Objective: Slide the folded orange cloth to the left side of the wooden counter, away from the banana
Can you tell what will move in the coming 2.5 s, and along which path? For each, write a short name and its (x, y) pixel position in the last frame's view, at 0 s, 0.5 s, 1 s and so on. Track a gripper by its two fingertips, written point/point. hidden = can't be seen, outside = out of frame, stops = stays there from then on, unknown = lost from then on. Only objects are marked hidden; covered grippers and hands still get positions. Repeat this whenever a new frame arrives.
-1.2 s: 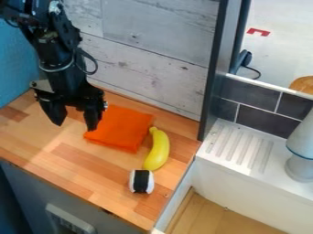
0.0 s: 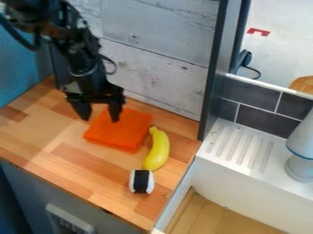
folded orange cloth: (120, 128) (120, 128) (115, 128) (101, 130) (69, 130) (41, 130)
black robot gripper: (86, 120)/(115, 122) (95, 129)/(124, 131) (96, 136)/(124, 139) (81, 140)/(110, 142) (49, 141)/(79, 141) (21, 142)/(52, 140)

